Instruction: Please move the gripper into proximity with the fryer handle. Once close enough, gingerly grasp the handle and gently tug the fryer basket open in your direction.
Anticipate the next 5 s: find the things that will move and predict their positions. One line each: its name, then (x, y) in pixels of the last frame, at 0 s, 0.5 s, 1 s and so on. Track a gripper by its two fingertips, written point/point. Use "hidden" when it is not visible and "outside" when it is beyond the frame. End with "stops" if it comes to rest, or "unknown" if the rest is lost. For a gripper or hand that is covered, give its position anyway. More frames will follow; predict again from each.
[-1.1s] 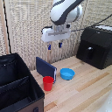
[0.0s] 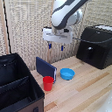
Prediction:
gripper: (62, 49)/(51, 48) (64, 51)/(54, 49) (65, 50)/(57, 47) (69, 50)/(61, 47) (75, 50)/(68, 47) (83, 50)/(76, 47) (90, 50)/(83, 47) (93, 52)/(86, 49) (92, 54)/(85, 50) (91, 55)/(86, 52) (91, 55)/(87, 53)

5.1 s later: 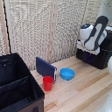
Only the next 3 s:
black air fryer basket: (94, 53) (92, 54) (90, 55) (89, 55) (88, 56) (86, 57) (84, 59)
gripper: (91, 55)/(87, 54) (88, 56)/(85, 55) (84, 57)/(81, 56) (82, 58)/(79, 56) (81, 58)/(78, 57) (80, 59)/(77, 58) (75, 62)/(71, 61)

